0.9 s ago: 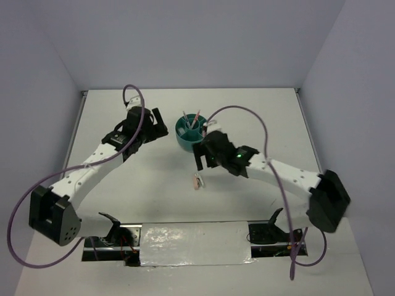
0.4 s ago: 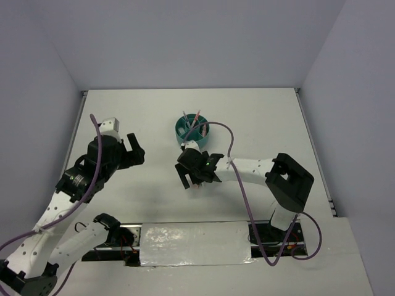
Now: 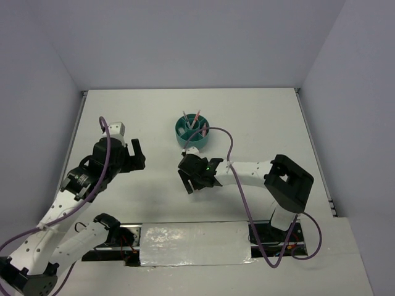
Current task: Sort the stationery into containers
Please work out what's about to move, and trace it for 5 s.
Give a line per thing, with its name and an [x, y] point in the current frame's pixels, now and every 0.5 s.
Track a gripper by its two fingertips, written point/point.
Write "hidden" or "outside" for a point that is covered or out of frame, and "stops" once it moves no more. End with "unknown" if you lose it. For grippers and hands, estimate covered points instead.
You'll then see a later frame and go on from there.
small pink and white stapler: hidden hidden [193, 170] [192, 172] [191, 171] [186, 140] [190, 137] hidden hidden hidden [188, 138]
robot's left gripper: [121, 159]/[144, 157] [122, 159]/[144, 157] [166, 165]/[179, 160] [189, 164]/[198, 162] [191, 163]/[196, 163] [177, 130]/[183, 126] [176, 132]/[181, 126] [180, 133]/[184, 127] [181, 134]/[185, 129] [181, 136]/[188, 126] [176, 137]/[189, 122]
robot's right gripper: [191, 188]/[205, 180] [197, 185]/[202, 182] [192, 178]/[197, 174] [190, 178]/[194, 173] [187, 180]/[201, 166] [217, 161]/[236, 155] [224, 166]/[243, 160] [226, 167]/[245, 161] stops

